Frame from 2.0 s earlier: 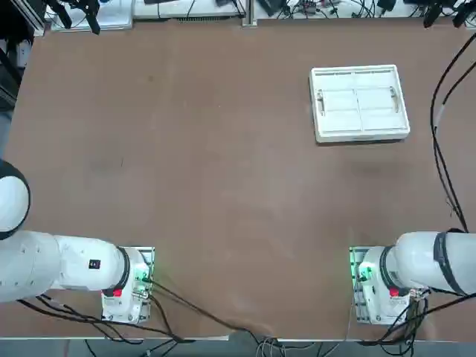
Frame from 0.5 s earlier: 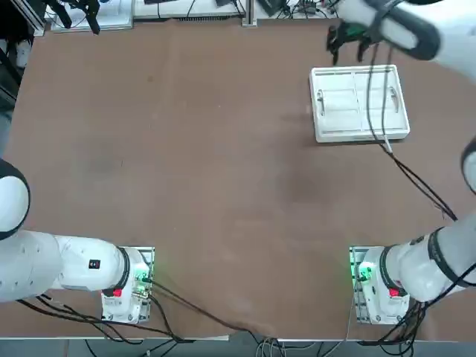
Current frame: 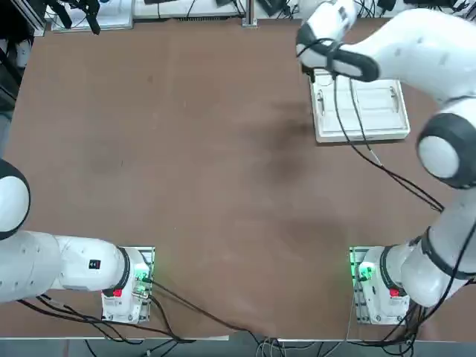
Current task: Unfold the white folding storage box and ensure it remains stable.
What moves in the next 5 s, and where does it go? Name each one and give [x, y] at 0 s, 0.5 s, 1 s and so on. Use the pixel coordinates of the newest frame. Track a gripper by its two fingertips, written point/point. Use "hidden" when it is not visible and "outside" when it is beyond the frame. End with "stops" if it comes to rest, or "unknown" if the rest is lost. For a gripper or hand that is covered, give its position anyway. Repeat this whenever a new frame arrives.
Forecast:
white folding storage box: [359, 104] [359, 104] [359, 104] [359, 104] [359, 104] [359, 104] [359, 104] [359, 104] [360, 104] [361, 101] [363, 95]
right gripper: [312, 82]/[335, 79] [306, 91]/[327, 87] [307, 100]/[326, 95] [308, 103]/[325, 98] [309, 104]/[323, 99] [310, 104]/[321, 100] [311, 105]/[319, 102] [312, 107]/[317, 104] [312, 105]/[317, 102] [313, 99]/[319, 95] [315, 91]/[321, 87]

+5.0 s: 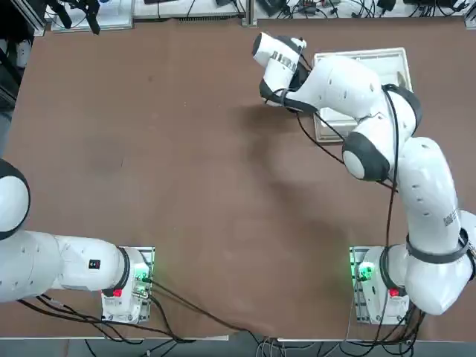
white folding storage box: [363, 95] [365, 92] [367, 88] [370, 87] [372, 87] [373, 87] [373, 84] stops
right gripper: [315, 91]/[321, 87] [318, 84]/[323, 81] [320, 78]/[325, 74] [322, 77]/[327, 73] [324, 77]/[329, 73] [325, 76]/[329, 72] [326, 72]/[331, 67] [326, 68]/[332, 64] stops

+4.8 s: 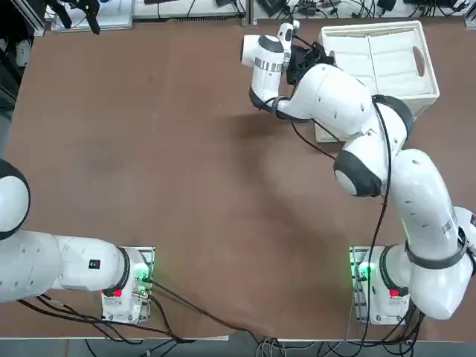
right gripper: [326, 67]/[333, 63] [326, 67]/[334, 63] [326, 68]/[334, 59] [325, 64]/[338, 48] [327, 46]/[344, 28] [357, 40]/[364, 34] [353, 68]/[358, 65] [341, 79]/[344, 74] [333, 86]/[334, 79] [332, 84]/[333, 78] [342, 89]/[344, 85]

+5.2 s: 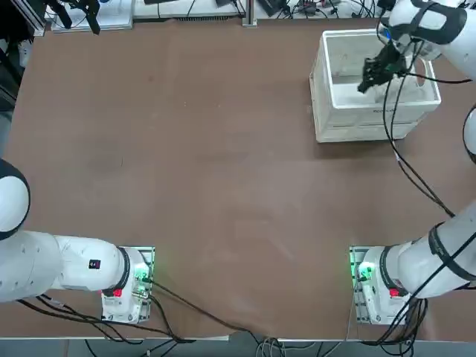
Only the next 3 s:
right gripper: [359, 91]/[364, 91] [387, 101]/[391, 100] [413, 100]/[418, 98] [410, 100]/[415, 99] [411, 84]/[419, 84] [416, 52]/[431, 52] [418, 36]/[437, 36]

